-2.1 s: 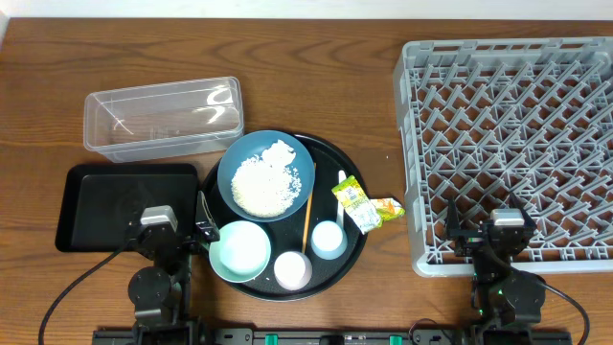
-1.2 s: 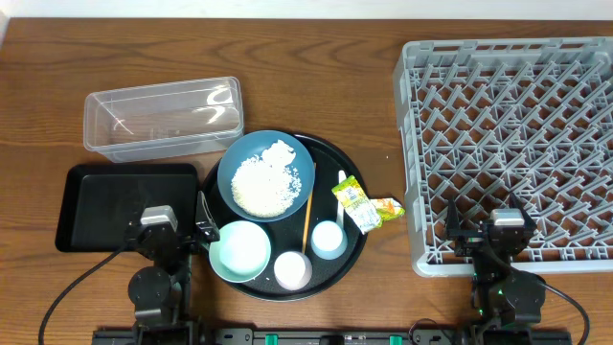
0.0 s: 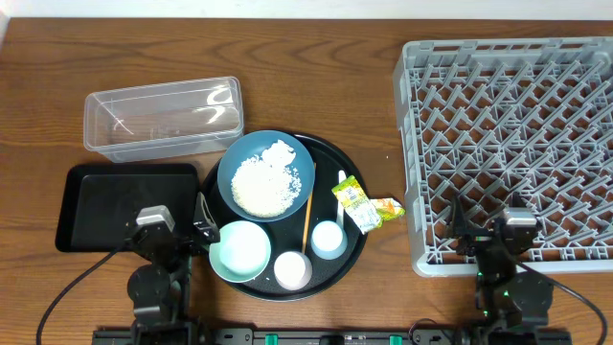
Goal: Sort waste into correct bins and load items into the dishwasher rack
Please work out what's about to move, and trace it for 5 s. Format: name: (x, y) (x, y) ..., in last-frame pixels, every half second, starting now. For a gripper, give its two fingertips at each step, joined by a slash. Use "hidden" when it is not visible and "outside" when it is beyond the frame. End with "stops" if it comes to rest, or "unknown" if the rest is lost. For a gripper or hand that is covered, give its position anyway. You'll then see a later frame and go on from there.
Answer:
robot's left gripper: (154, 207)/(201, 197) (146, 192)/(196, 178) (157, 175)/(207, 162) (223, 144)/(265, 132) (258, 157)/(298, 152) (267, 161)/(286, 159) (275, 153)/(276, 153) (238, 117)/(239, 117) (150, 115)/(168, 108) (177, 131)/(204, 120) (285, 139)/(315, 140)
robot's right gripper: (456, 193)/(511, 193) (464, 156)/(522, 156) (456, 140)/(511, 134) (455, 136)/(511, 130) (455, 136)/(511, 130) (455, 136)/(511, 130) (455, 136)/(511, 130) (455, 136)/(511, 130) (455, 137)/(511, 131) (454, 146)/(509, 141) (449, 144)/(503, 137)

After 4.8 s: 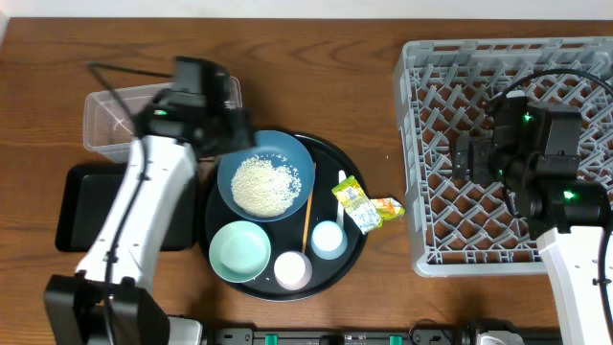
yellow-green snack wrapper: (366, 205) (366, 205) (366, 205) (358, 210) (353, 207) (316, 158) (227, 117) (200, 114) (208, 121) stops
robot's left gripper: (237, 138)/(264, 133) (326, 168)/(357, 175) (334, 193)/(368, 202) (344, 198)/(355, 202) (348, 199)/(349, 199) (325, 146)/(326, 146) (179, 93)/(180, 93) (147, 118)/(174, 105) (141, 206)/(182, 182) (124, 227)/(164, 198) (115, 233)/(153, 201)
robot's right gripper: (450, 144)/(504, 137) (449, 145)/(503, 138) (449, 148)/(502, 142) (449, 148)/(502, 142) (449, 148)/(502, 142) (449, 148)/(502, 142) (448, 149)/(501, 143) (440, 155)/(491, 148) (372, 175)/(416, 146) (315, 236)/(353, 203) (312, 241)/(350, 211)

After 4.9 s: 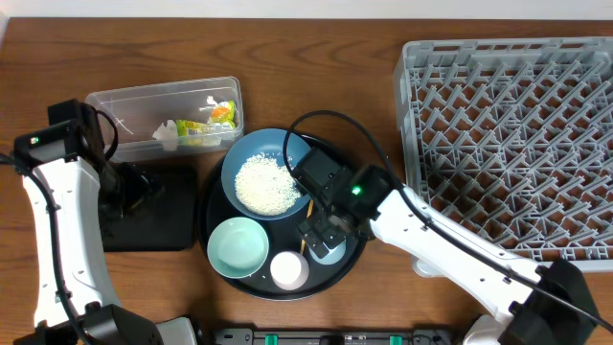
light blue cup: (327, 244) (327, 244) (327, 244) (327, 244) (328, 244) (328, 233) (328, 221) (400, 154) (511, 148) (601, 164) (601, 182)
robot's right gripper: (313, 240)/(351, 210) (310, 250)/(347, 221) (305, 252)/(341, 225) (308, 252)/(341, 228) (312, 247)/(336, 230) (312, 243)/(334, 227) (313, 227)/(335, 214) (396, 144)/(423, 141) (557, 113)/(588, 122) outside outside

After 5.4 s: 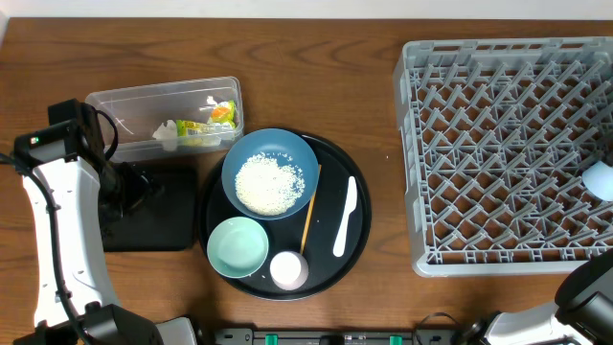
robot's right gripper: outside outside outside outside outside (610, 143)/outside (467, 121)/(507, 120) (324, 206)/(349, 172) (284, 274)/(297, 229) (273, 286)/(288, 242) (279, 279)/(293, 246)

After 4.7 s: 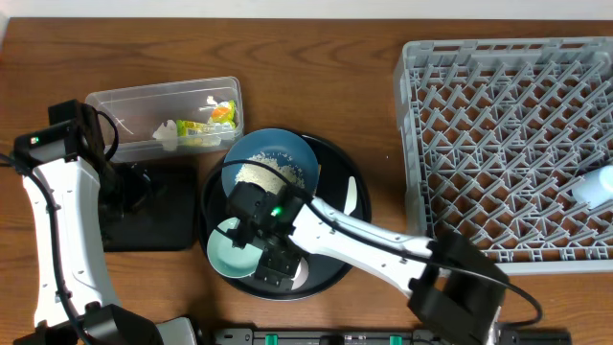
pale pink cup: (289, 270) (294, 267) (297, 264) (299, 263) hidden hidden hidden hidden (335, 231) (419, 151) (524, 108)
robot's right gripper: (275, 283)/(291, 241) (281, 278)/(295, 248) (282, 241)/(300, 211) (305, 221)/(330, 189) (283, 281)/(302, 241) (283, 279)/(301, 241) (289, 273)/(306, 240) (290, 265)/(304, 241) (295, 257)/(309, 233) (382, 139)/(408, 128) (557, 91)/(587, 99)

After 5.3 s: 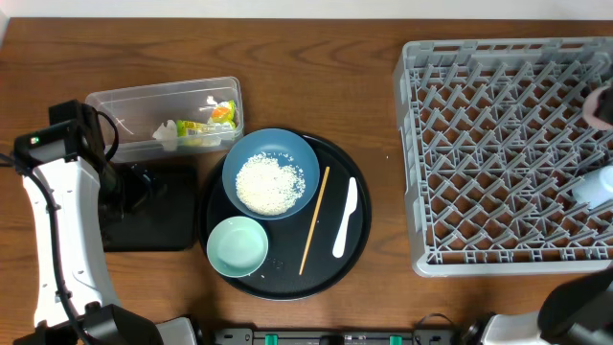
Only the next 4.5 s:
pale pink cup: (601, 108) hidden hidden (610, 153) (604, 157) stops
robot's left gripper: (113, 237)/(155, 200) (113, 236)/(155, 199) (113, 235)/(155, 198) (113, 234)/(154, 197) (112, 235)/(154, 197) (112, 234)/(155, 197) (166, 225)/(217, 205) (226, 207)/(275, 202) (276, 180)/(321, 187) (295, 191)/(337, 204)
robot's right gripper: outside outside outside outside (579, 94)/outside (432, 98)/(475, 94) (378, 113)/(420, 102) (379, 118)/(421, 109) (385, 124)/(429, 117) (413, 127)/(463, 128)

